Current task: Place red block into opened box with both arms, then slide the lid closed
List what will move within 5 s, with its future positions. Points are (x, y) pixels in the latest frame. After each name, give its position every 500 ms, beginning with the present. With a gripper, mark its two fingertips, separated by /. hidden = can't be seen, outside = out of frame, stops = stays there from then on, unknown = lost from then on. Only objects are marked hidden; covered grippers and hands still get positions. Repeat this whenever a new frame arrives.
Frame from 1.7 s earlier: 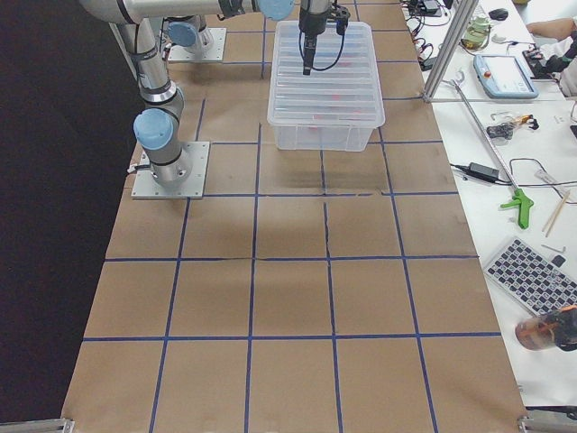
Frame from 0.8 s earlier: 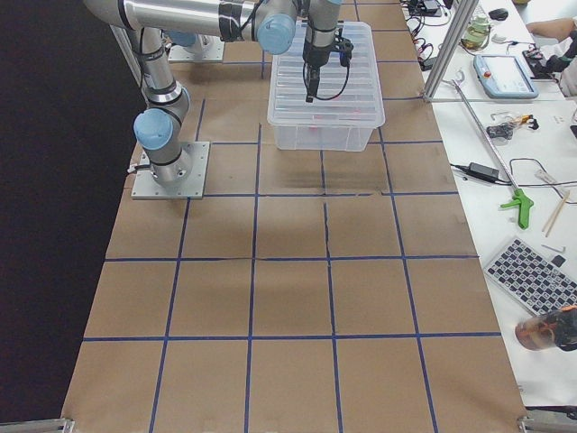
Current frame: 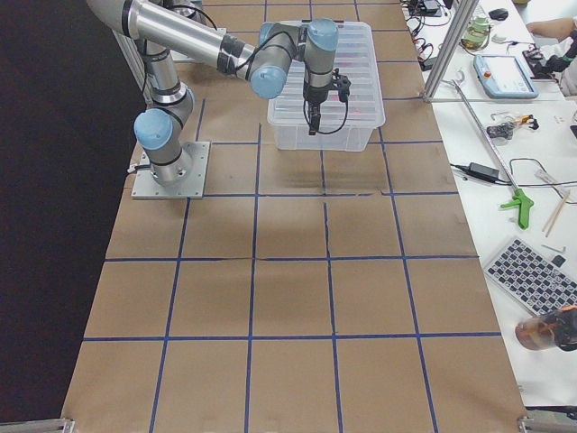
clear plastic box lid: (325, 73) (325, 73) (326, 74) (326, 78) (326, 82) (326, 86) (325, 91) (325, 95) (324, 99) (324, 103) (323, 109)
robot's left gripper: outside outside outside outside (331, 2)/(312, 3) (332, 14)/(313, 12) (329, 28)/(311, 25) (324, 37)/(307, 35) (322, 37)/(310, 36) (322, 34)/(315, 33) (324, 18)/(317, 17)
robot's right gripper: (310, 117)/(312, 136) (310, 121)/(312, 140) (314, 122)/(315, 141) (315, 128)/(317, 147) (315, 133)/(317, 153) (314, 140)/(316, 160) (313, 146)/(315, 167) (312, 150)/(314, 171) (311, 154)/(313, 175) (311, 158)/(312, 179) (309, 164)/(311, 186)

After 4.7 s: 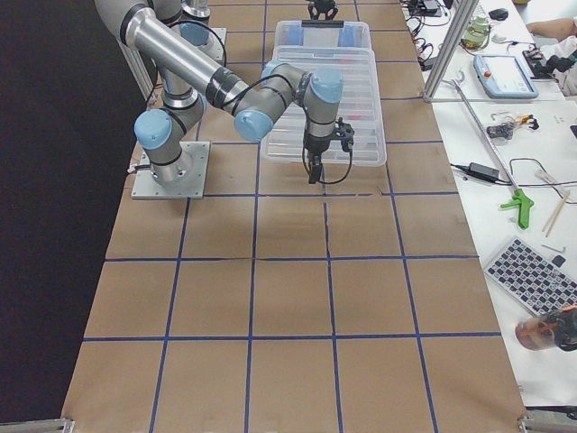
robot's left gripper: (324, 29)/(317, 28) (322, 9)/(315, 9) (324, 8)/(316, 8) (322, 33)/(314, 33) (319, 56)/(311, 56) (318, 67)/(311, 67) (319, 68)/(311, 68) (328, 52)/(311, 53) (327, 19)/(307, 18) outside outside
robot's right gripper: (310, 160)/(312, 181) (308, 166)/(310, 189) (307, 171)/(308, 193) (306, 174)/(306, 196) (306, 171)/(307, 193) (311, 150)/(310, 172) (314, 102)/(311, 121) (313, 66)/(309, 85) (310, 55)/(306, 74) (309, 54)/(306, 73) (312, 59)/(310, 78)

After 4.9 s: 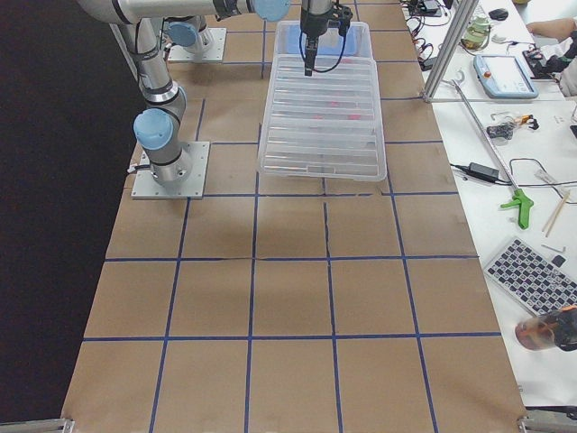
clear plastic box lid: (323, 117) (323, 117) (323, 117) (323, 117) (323, 117) (323, 117) (323, 117) (324, 115) (325, 111) (325, 106) (325, 101)
robot's right gripper: (310, 56)/(308, 75) (318, 78)/(316, 99) (321, 123)/(319, 145) (317, 170)/(313, 195) (309, 188)/(304, 212) (299, 184)/(294, 207) (298, 181)/(293, 205) (299, 178)/(294, 201) (301, 173)/(297, 196) (302, 167)/(300, 191) (303, 160)/(302, 183)

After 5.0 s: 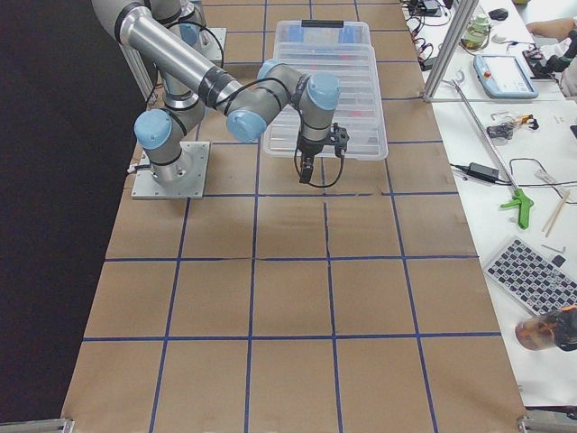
clear plastic box lid: (325, 100) (325, 95) (325, 91) (324, 86) (324, 81) (323, 78) (323, 75) stops
robot's right gripper: (304, 160)/(302, 183) (304, 153)/(303, 176) (304, 148)/(303, 171) (305, 141)/(304, 164) (304, 136)/(303, 158) (302, 131)/(302, 153) (302, 127)/(301, 149) (303, 124)/(303, 147) (315, 105)/(315, 127) (316, 65)/(314, 85) (312, 50)/(309, 67)

